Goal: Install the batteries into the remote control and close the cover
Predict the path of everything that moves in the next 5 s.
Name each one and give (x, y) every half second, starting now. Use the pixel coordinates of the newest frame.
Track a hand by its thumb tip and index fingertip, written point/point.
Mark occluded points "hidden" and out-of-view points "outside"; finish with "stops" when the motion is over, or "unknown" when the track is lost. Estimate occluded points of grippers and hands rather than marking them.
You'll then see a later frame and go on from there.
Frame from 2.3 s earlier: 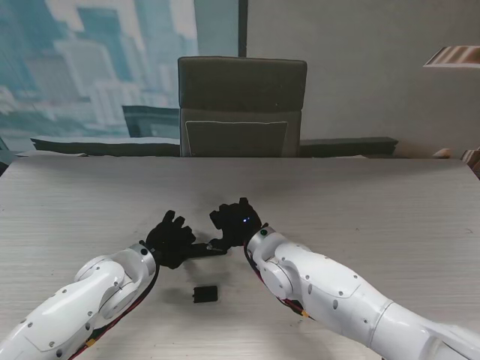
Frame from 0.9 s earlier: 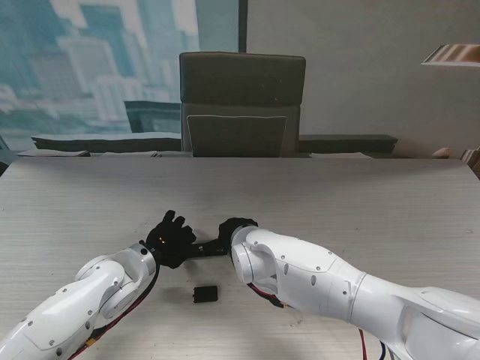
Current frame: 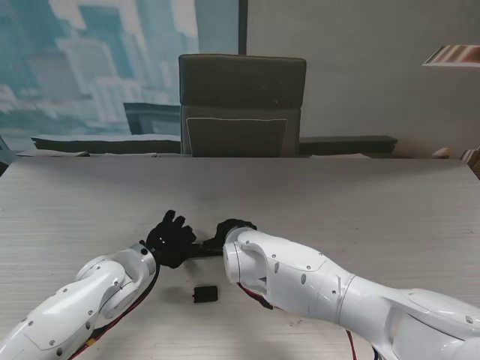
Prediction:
black battery cover: (205, 294) (205, 294) (205, 294) (205, 294) (205, 294) (205, 294) (205, 294) (205, 294) (205, 294) (208, 291) (216, 283)
right robot hand: (203, 245)/(217, 238) (204, 245)/(217, 238) (205, 245)/(217, 236) (206, 245)/(217, 235) (209, 248)/(222, 235) (216, 251)/(228, 236) (230, 260)/(238, 243) (222, 292)/(219, 272) (212, 312)/(199, 290) (214, 304)/(199, 281) (221, 297)/(208, 274)

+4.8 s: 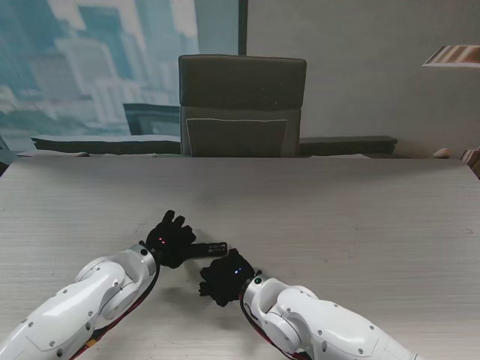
black battery cover: (211, 288) (225, 274) (241, 268) (241, 268) (241, 264) hidden hidden hidden hidden hidden hidden
right robot hand: (217, 301)/(203, 279) (229, 289)/(217, 264) (246, 283)/(235, 256) (245, 286)/(229, 252) (245, 287)/(230, 252) (245, 283)/(230, 249) (247, 282)/(231, 247) (251, 278)/(234, 244) (251, 277)/(231, 247) (238, 253)/(218, 226) (226, 246)/(209, 223)

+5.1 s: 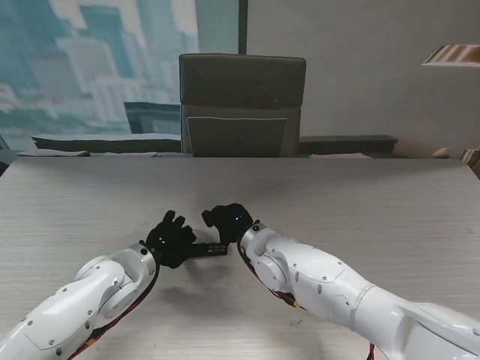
right robot hand: (223, 245)/(207, 222) (221, 244)/(203, 223) (216, 248)/(198, 227) (213, 253)/(195, 230) (213, 258)/(194, 232) (212, 259)/(193, 231) (211, 256)/(197, 228) (210, 239)/(212, 221) (214, 239)/(221, 224) (216, 243)/(222, 228) (217, 245)/(220, 228)

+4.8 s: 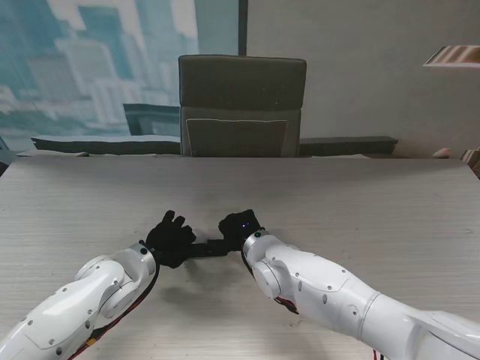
right robot hand: (216, 244)/(221, 229) (218, 246)/(218, 227) (220, 250)/(213, 228) (221, 254)/(209, 228) (222, 255)/(209, 229) (223, 256)/(208, 229) (224, 257)/(208, 230) (222, 254)/(209, 227) (221, 249)/(211, 224) (224, 244)/(219, 223) (227, 238)/(231, 223)

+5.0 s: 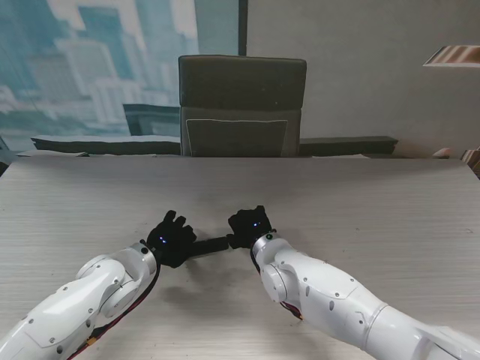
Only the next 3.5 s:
left robot hand: (187, 253)/(194, 238) (187, 253)/(194, 238) (187, 253)/(194, 238) (186, 253)/(192, 238) (179, 254)/(186, 234) (184, 245)/(189, 219) (189, 238)/(198, 206) (180, 242)/(190, 202)
right robot hand: (227, 238)/(231, 223) (222, 240)/(224, 225) (216, 242)/(217, 227) (221, 239)/(225, 225) (238, 235)/(246, 218) (250, 234)/(252, 207) (255, 242)/(249, 200) (263, 251)/(257, 201)

